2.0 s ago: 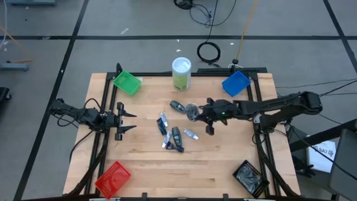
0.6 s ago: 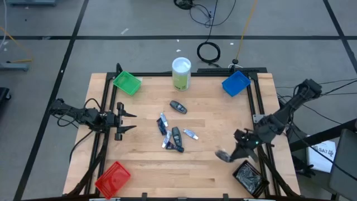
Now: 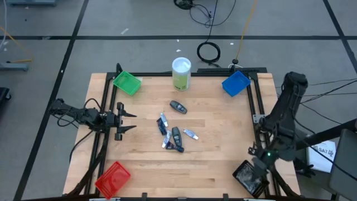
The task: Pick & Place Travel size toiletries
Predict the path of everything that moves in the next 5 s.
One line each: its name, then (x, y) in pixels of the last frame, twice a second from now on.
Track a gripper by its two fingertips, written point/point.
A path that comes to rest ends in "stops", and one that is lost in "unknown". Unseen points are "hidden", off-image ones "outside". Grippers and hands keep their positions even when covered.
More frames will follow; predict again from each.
black plastic basket: (250, 179) (250, 179) (250, 179) (250, 179) (250, 179) (251, 177) (251, 175) (252, 173) stops
robot's right gripper: (255, 181)/(255, 181) (252, 184)/(252, 184) (251, 182)/(252, 181) (239, 170)/(238, 168) (228, 185)/(228, 184) (238, 193)/(238, 193) (244, 194)/(244, 194) (249, 189)/(249, 189) (254, 184)/(254, 184) (250, 178)/(250, 178) (252, 183)/(252, 183)

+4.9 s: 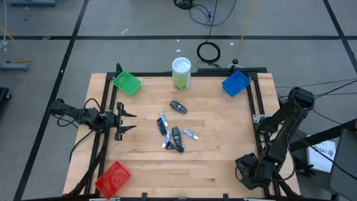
robot's left gripper: (138, 117)/(137, 126) (138, 117)/(137, 126) (138, 117)/(137, 126) (138, 117)/(137, 126) (138, 117)/(137, 126) (137, 116)/(136, 125) (138, 111)/(139, 118) (146, 105)/(149, 112) (164, 100)/(165, 107) (179, 104)/(177, 111) (176, 99)/(174, 106)
robot's right gripper: (252, 182)/(252, 182) (233, 177)/(233, 177) (211, 154)/(211, 154) (208, 134)/(208, 134) (214, 120)/(214, 120) (218, 118)/(218, 118) stops

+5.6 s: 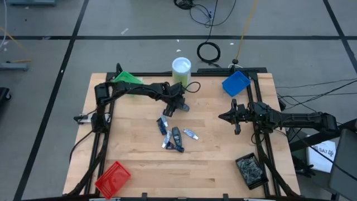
small dark gray bottle: (181, 106) (180, 108) (181, 113) (179, 111) (164, 108) (149, 99) (136, 87) (129, 80) hidden hidden hidden
robot's left gripper: (176, 103)/(174, 110) (175, 106)/(174, 112) (177, 110)/(177, 116) (179, 109)/(178, 115) (164, 106)/(165, 112) (150, 101)/(152, 106) (133, 87)/(139, 90) (123, 81)/(129, 82) (116, 82)/(122, 83) (117, 82)/(123, 82) (122, 82)/(128, 82)

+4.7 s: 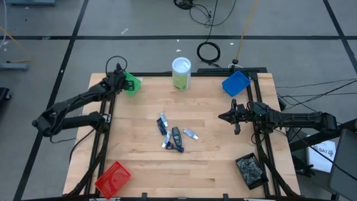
robot's left gripper: (118, 82)/(126, 82) (122, 82)/(130, 82) (123, 82)/(133, 84) (141, 94)/(147, 99) (159, 118)/(160, 126) (175, 128)/(172, 139) (179, 129)/(173, 137) (180, 129)/(174, 137) (182, 132)/(177, 141) (182, 131)/(177, 141) (182, 135)/(177, 144)

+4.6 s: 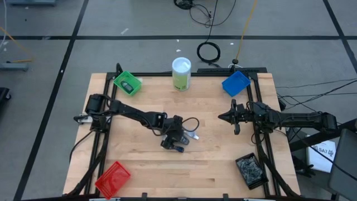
small dark gray bottle: (181, 139) (180, 140) (181, 140) (181, 140) (181, 140) (181, 140) (181, 140) (181, 138) (180, 134) (179, 132) (176, 130)
robot's left gripper: (182, 131)/(177, 141) (182, 134)/(177, 144) (181, 134)/(177, 143) (182, 133)/(178, 143) (181, 135)/(178, 141) (181, 134)/(178, 141) (181, 134)/(178, 141) (180, 134)/(178, 140) (181, 129)/(178, 136) (179, 129)/(177, 137) (176, 127)/(175, 133)

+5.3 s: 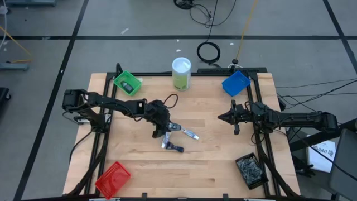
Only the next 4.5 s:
small dark gray bottle: (172, 126) (158, 107) (140, 89) (126, 80) hidden hidden (131, 82) stops
robot's left gripper: (172, 124)/(171, 131) (161, 107)/(162, 114) (136, 87)/(142, 90) (123, 82)/(130, 83) (123, 80)/(131, 81) (123, 79)/(133, 81) (135, 83)/(142, 87) (146, 94)/(150, 100) (154, 111)/(155, 117) (155, 115)/(155, 120)
robot's right gripper: (218, 117)/(218, 117) (218, 117)/(218, 117) (218, 117)/(218, 117) (218, 117)/(218, 117) (218, 117)/(218, 117) (218, 117)/(218, 117) (218, 117)/(218, 117) (218, 117)/(218, 117) (219, 117)/(219, 117) (209, 123)/(209, 122)

